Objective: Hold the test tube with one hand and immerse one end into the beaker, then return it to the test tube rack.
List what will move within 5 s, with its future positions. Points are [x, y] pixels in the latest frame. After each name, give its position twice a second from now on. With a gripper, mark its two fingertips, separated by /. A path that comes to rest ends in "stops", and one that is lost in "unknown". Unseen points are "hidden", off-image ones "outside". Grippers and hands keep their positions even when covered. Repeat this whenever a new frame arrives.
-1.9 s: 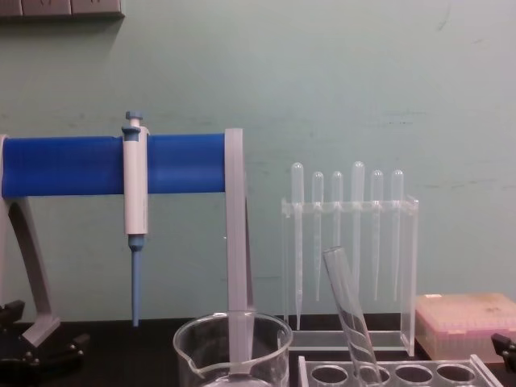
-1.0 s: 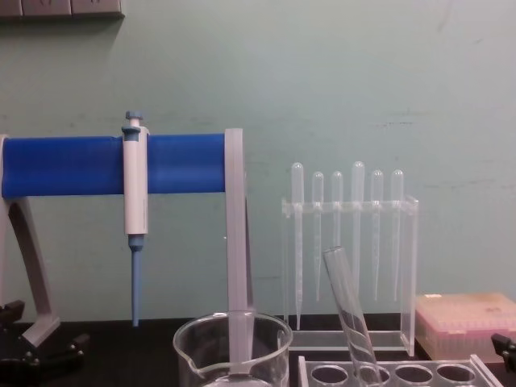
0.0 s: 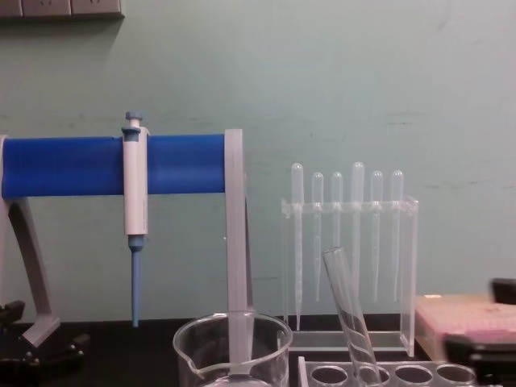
glass test tube: [363, 349] [363, 349] [363, 349] [364, 349] [367, 317] [371, 238] [370, 242] stops
robot's right gripper: [454, 350]/[498, 292] [348, 339]/[393, 288] [312, 313]/[355, 278] [318, 315]/[342, 294] [327, 283]/[338, 274] [340, 180]/[352, 175] [339, 185]/[351, 179] stops

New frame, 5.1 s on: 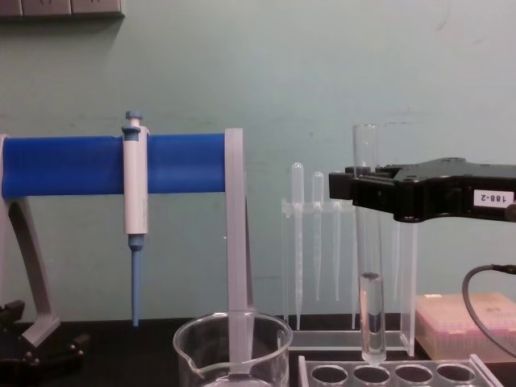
glass test tube: [369, 244] [369, 244] [369, 244] [365, 240] [347, 218] [296, 206] [238, 242] [244, 328] [239, 333] stops
robot's right gripper: [338, 187]/[350, 182] [338, 187]/[350, 182] [338, 187]/[350, 182] [338, 187]/[350, 182] [338, 187]/[350, 182] [256, 117]/[269, 113] [203, 197]/[217, 191] [216, 275]/[229, 267] [211, 280]/[225, 271] stops

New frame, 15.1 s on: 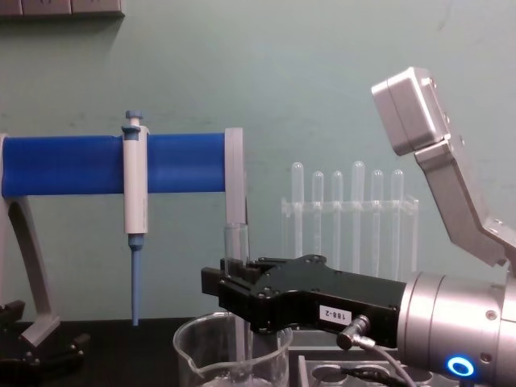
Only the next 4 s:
glass test tube: [239, 333] [236, 275] [289, 137] [366, 243] [370, 284] [369, 328] [365, 350] [360, 352] [360, 352]
robot's right gripper: [210, 280]/[224, 272] [207, 220]/[221, 213] [254, 79]/[269, 75] [333, 182]/[346, 176] [337, 226]/[350, 219] [334, 280]/[347, 271] [326, 317]/[348, 296] [413, 342]/[457, 298] outside

